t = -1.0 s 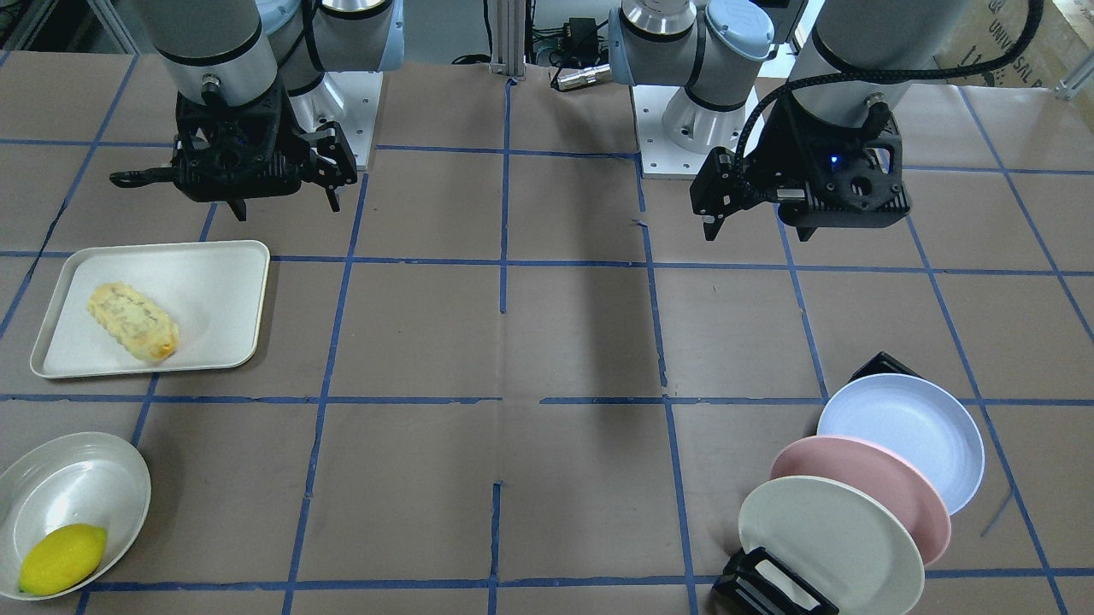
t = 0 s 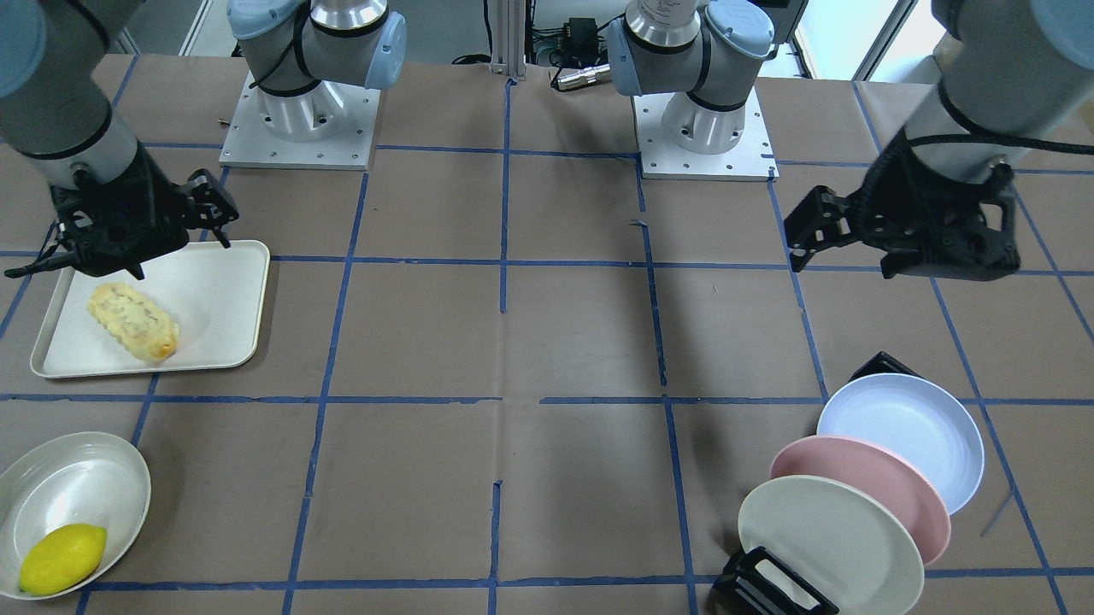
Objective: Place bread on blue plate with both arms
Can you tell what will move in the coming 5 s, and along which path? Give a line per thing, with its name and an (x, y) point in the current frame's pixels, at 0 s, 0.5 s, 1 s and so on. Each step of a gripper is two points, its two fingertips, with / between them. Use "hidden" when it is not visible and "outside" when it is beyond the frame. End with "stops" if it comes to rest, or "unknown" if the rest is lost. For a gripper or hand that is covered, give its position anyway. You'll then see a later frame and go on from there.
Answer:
yellow bread loaf: (133, 321) (133, 321) (133, 321) (133, 321) (137, 310) (142, 299) (190, 281) (272, 258) (284, 254) (291, 254) (293, 257)
blue plate: (901, 444) (901, 444) (901, 444) (901, 444) (900, 444) (899, 444) (905, 429) (904, 395) (807, 329) (695, 308) (577, 337)
robot's left gripper: (875, 271)/(792, 265) (997, 347)/(920, 329) (1052, 417)/(982, 394) (1019, 452)/(960, 430) (999, 459)/(945, 438) (983, 457)/(941, 440) (974, 449)/(971, 448) (991, 412)/(988, 411) (906, 342)/(902, 340) (761, 309)/(758, 308) (643, 356)/(639, 355)
robot's right gripper: (229, 244)/(150, 272) (181, 279)/(112, 313) (165, 306)/(103, 340) (165, 312)/(110, 344) (145, 325)/(127, 334) (140, 303)/(132, 307) (181, 270)/(173, 273) (276, 242)/(268, 245) (287, 239)/(279, 242) stops

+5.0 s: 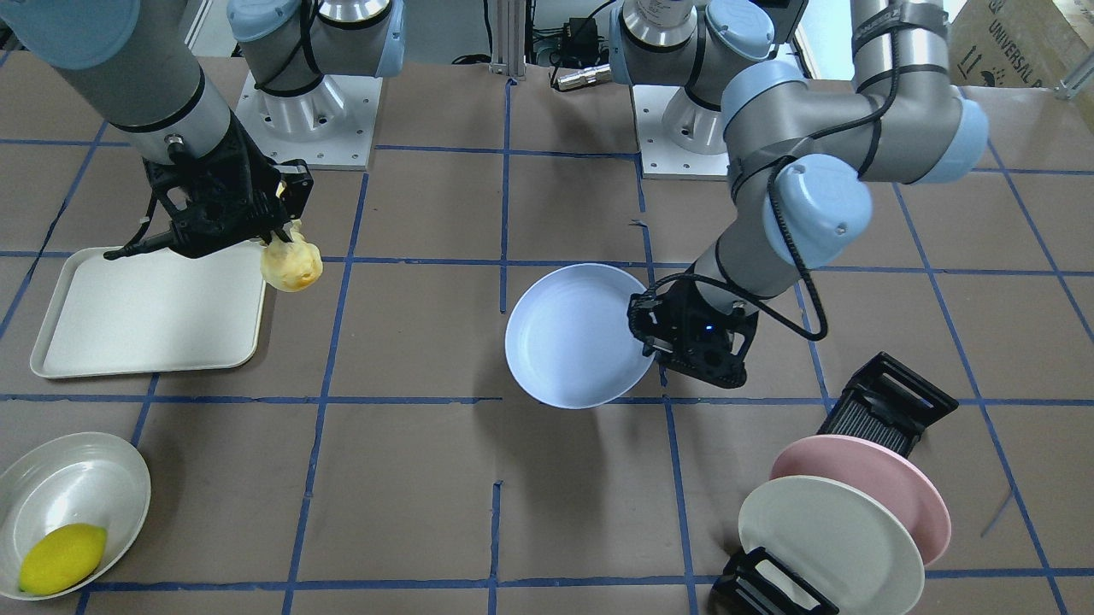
yellow bread loaf: (291, 256) (311, 267) (332, 278) (353, 288) (412, 337) (471, 386) (497, 412) (490, 417) (482, 421) stops
blue plate: (579, 335) (553, 357) (527, 379) (501, 401) stops
robot's left gripper: (652, 351)/(649, 350) (582, 391)/(578, 390) (567, 406)/(558, 403) (664, 389)/(608, 378) (765, 291)/(688, 285) (810, 250)/(725, 244) (814, 259)/(730, 255) (810, 256)/(726, 256) stops
robot's right gripper: (288, 242)/(280, 245) (291, 241)/(283, 244) (301, 244)/(292, 247) (349, 271)/(342, 274) (441, 341)/(434, 344) (488, 379)/(481, 383) (508, 397)/(482, 411) (516, 394)/(457, 428) (452, 369)/(385, 401) (329, 277)/(247, 298) (277, 222)/(191, 235)

